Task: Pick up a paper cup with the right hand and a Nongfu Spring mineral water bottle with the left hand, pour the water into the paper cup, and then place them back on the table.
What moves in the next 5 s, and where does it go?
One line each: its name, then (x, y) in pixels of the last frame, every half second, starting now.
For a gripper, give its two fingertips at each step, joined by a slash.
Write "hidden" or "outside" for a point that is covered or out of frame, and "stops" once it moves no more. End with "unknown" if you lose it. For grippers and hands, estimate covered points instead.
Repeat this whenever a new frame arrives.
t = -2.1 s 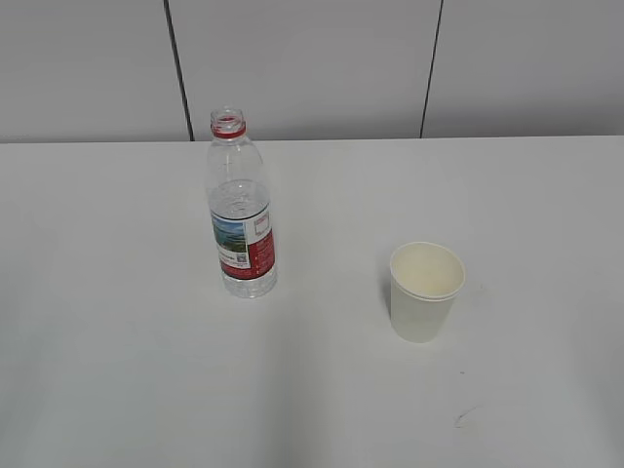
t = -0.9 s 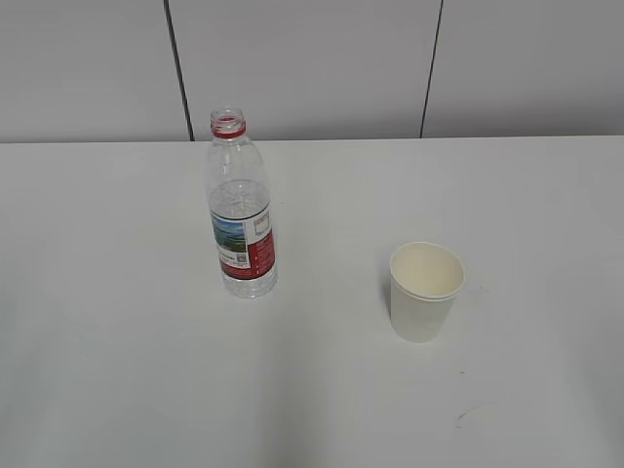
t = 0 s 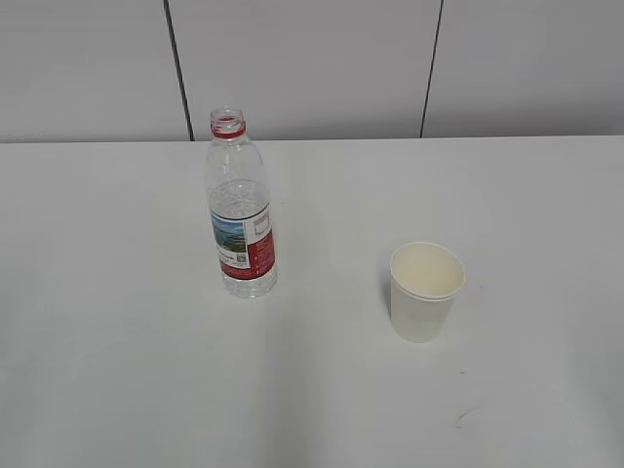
robot's left gripper: outside outside outside outside outside (26, 188)/(74, 204) (101, 223)/(141, 243) (128, 242)/(169, 264) (160, 265)/(196, 289) stops
robot's right gripper: outside outside outside outside outside (555, 268)/(613, 244) (493, 327)/(538, 296) (479, 380)/(519, 349) (459, 370)/(496, 336) (437, 332)/(474, 293) (417, 338)/(448, 296)

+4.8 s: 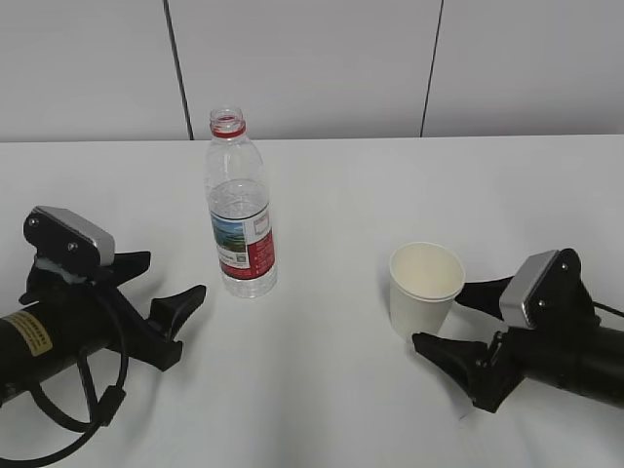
clear water bottle with red label: (241, 208) (241, 208) (241, 208) (241, 208) (241, 208) (243, 206) (243, 206) (244, 203) (241, 192) (228, 165) (228, 171)
white paper cup: (425, 291) (424, 289) (424, 285) (423, 281) (423, 280) (423, 280) (423, 280) (421, 279) (405, 275) (354, 275) (330, 272)
robot's left gripper: (160, 265)/(197, 288) (160, 265)/(197, 288) (160, 265)/(197, 288) (161, 265)/(198, 289) (193, 225)/(228, 244) (227, 223)/(260, 241) (237, 219)/(270, 237) (243, 221)/(265, 233) (239, 202)/(260, 221) (216, 157)/(238, 181) (216, 153)/(232, 182)
robot's right gripper: (421, 339)/(453, 296) (413, 319)/(443, 281) (409, 311)/(436, 279) (410, 304)/(434, 274) (410, 304)/(434, 274) (410, 304)/(434, 274) (410, 304)/(434, 274) (410, 304)/(434, 274) (401, 303)/(421, 267) (345, 301)/(362, 262) (321, 299)/(337, 261)

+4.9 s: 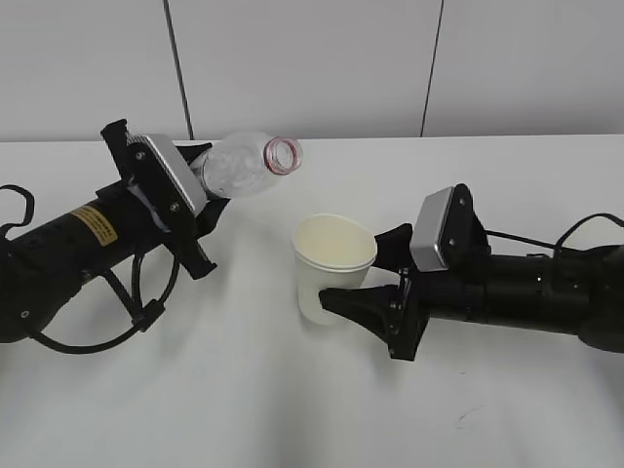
clear water bottle with red label: (226, 170) (234, 175) (238, 180) (237, 182) (237, 184) (237, 186) (236, 185) (236, 185) (236, 185) (234, 181) (225, 170)
white paper cup: (331, 268) (323, 283) (312, 292) (310, 294) (310, 294) (310, 295) (310, 295) (309, 297) (309, 299) (307, 295) (311, 281)
robot's right gripper: (325, 295)/(341, 257) (320, 311)/(335, 273) (308, 317)/(322, 279) (307, 318)/(321, 279) (307, 318)/(321, 279) (307, 318)/(322, 279) (308, 319)/(322, 280) (308, 321)/(321, 281) (308, 325)/(320, 283) (304, 318)/(317, 276) (305, 308)/(320, 268)

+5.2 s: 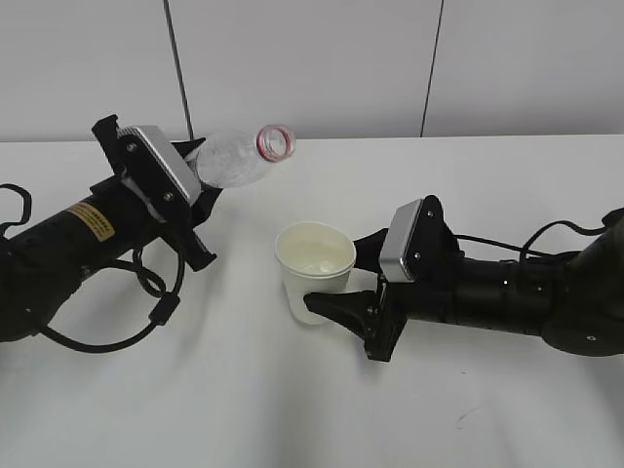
clear water bottle with red label: (219, 164) (208, 140) (216, 158) (223, 177) (231, 195) stops
white paper cup: (315, 272) (360, 206) (367, 212) (374, 218) (380, 224) stops
robot's left gripper: (210, 148)/(226, 172) (207, 155)/(230, 166) (228, 210)/(247, 216) (230, 209)/(249, 218) (232, 212)/(254, 224) (225, 209)/(261, 228) (194, 220)/(234, 239) (104, 199)/(156, 214) (53, 169)/(107, 180) (44, 143)/(94, 149) outside/(41, 132)
robot's right gripper: (310, 296)/(327, 258) (348, 227)/(377, 200) (369, 212)/(401, 190) (367, 229)/(399, 208) (367, 245)/(397, 224) (363, 249)/(402, 225) (404, 282)/(449, 263) (484, 261)/(534, 257) (497, 209)/(544, 210) (497, 200)/(544, 199) (516, 201)/(566, 199)

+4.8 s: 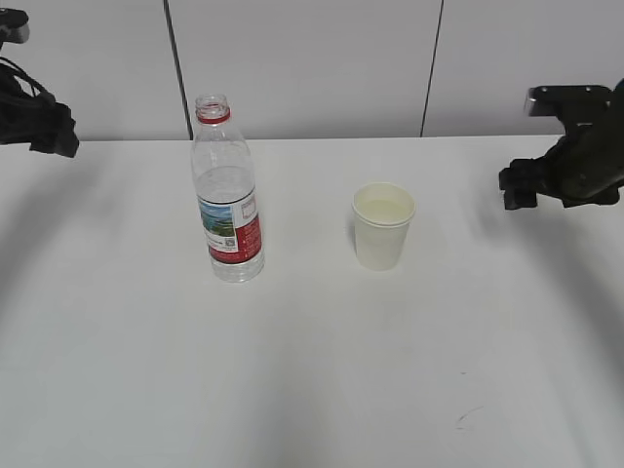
robot's left gripper: (18, 130)/(66, 140) outside/(4, 144) outside outside outside outside outside stops
robot's right gripper: (511, 203)/(560, 201) (525, 189)/(576, 186) (536, 178)/(588, 174) (562, 137)/(618, 131) (589, 147)/outside (612, 227)/outside outside outside outside outside outside

